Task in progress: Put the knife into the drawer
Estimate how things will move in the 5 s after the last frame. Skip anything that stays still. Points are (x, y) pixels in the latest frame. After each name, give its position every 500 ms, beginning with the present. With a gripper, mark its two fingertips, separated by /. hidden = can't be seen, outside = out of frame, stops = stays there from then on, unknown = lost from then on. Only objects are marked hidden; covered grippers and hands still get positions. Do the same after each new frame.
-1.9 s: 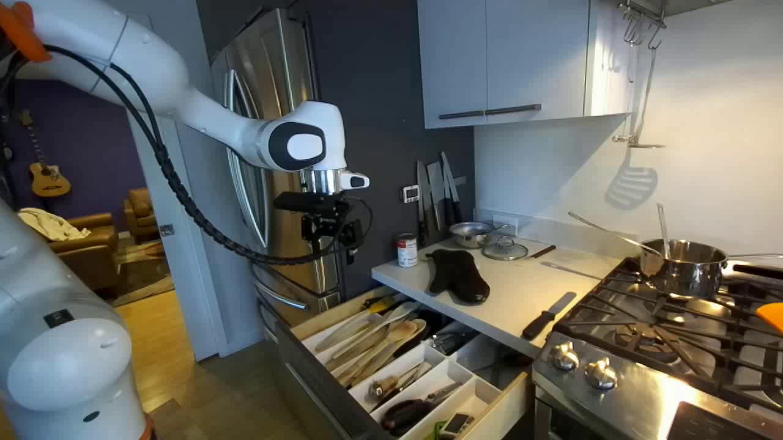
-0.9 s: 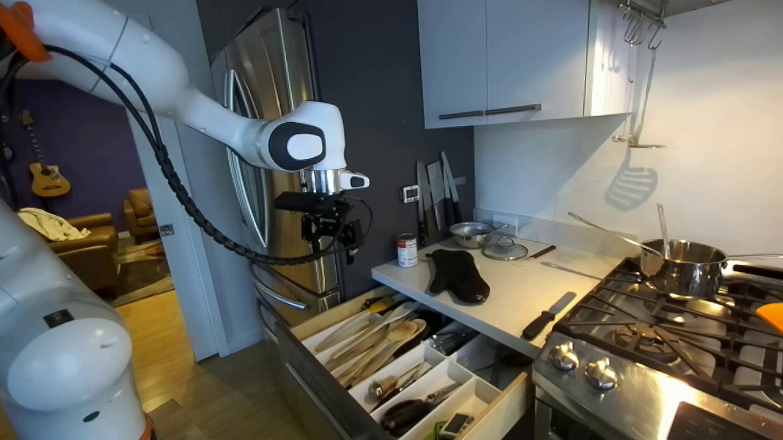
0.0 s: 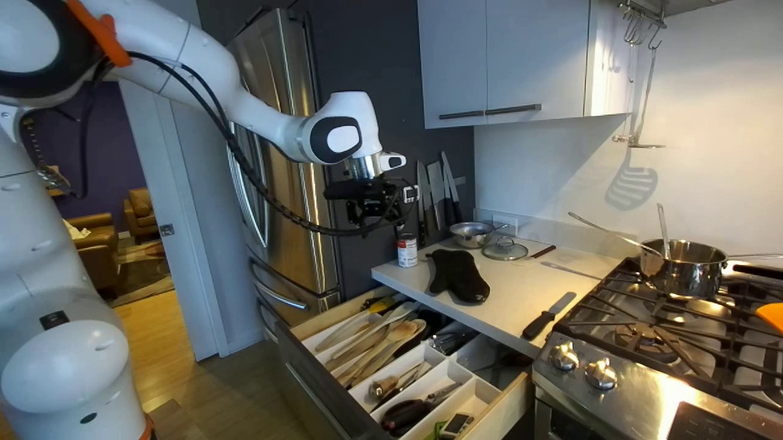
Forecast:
black-handled knife: (548, 317) (548, 317) (548, 317) (548, 317) (548, 317) (548, 317) (548, 317) (548, 317) (548, 317) (548, 317) (537, 295)
gripper: (398, 239)/(367, 238) (457, 234)/(427, 231) (508, 252)/(477, 247) (509, 251)/(478, 245) (526, 267)/(495, 260) (552, 297)/(519, 289) (551, 314)/(519, 304) (548, 325)/(522, 316) (544, 334)/(526, 327) (541, 334)/(529, 329) (529, 309)/(517, 305)

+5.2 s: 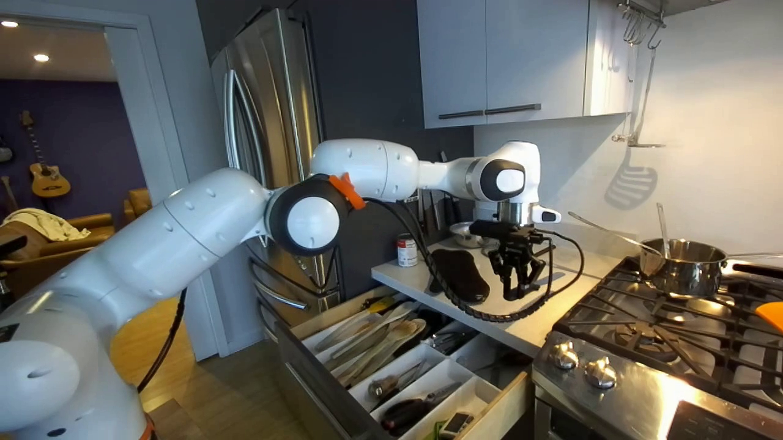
black-handled knife: (532, 286) (528, 278) (524, 290) (508, 318) (474, 351) (450, 373) (449, 372) (444, 373) (418, 391) (414, 386) (409, 380)
gripper: (522, 299)/(510, 295) (523, 294)/(509, 291) (519, 311)/(504, 307) (503, 337)/(489, 333) (465, 377)/(451, 373) (441, 390)/(426, 387) (441, 390)/(426, 387) (436, 393)/(421, 389) (413, 404)/(399, 399) (392, 387)/(380, 381) (391, 393)/(380, 386)

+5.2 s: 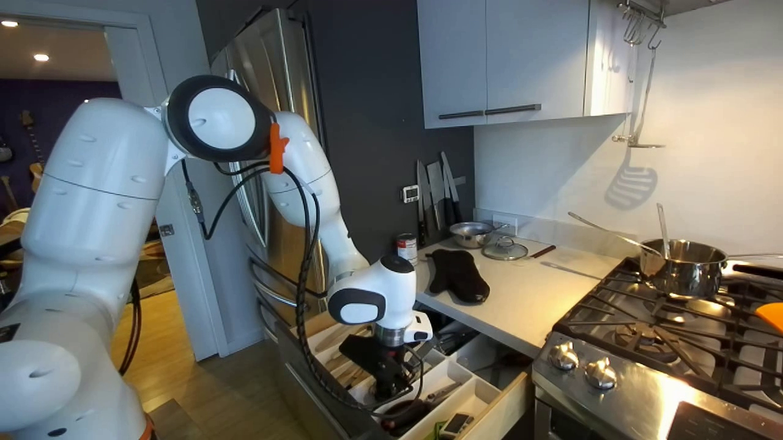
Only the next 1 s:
gripper: (391, 396)/(381, 389) (406, 389)/(381, 374) (404, 357)/(371, 348)

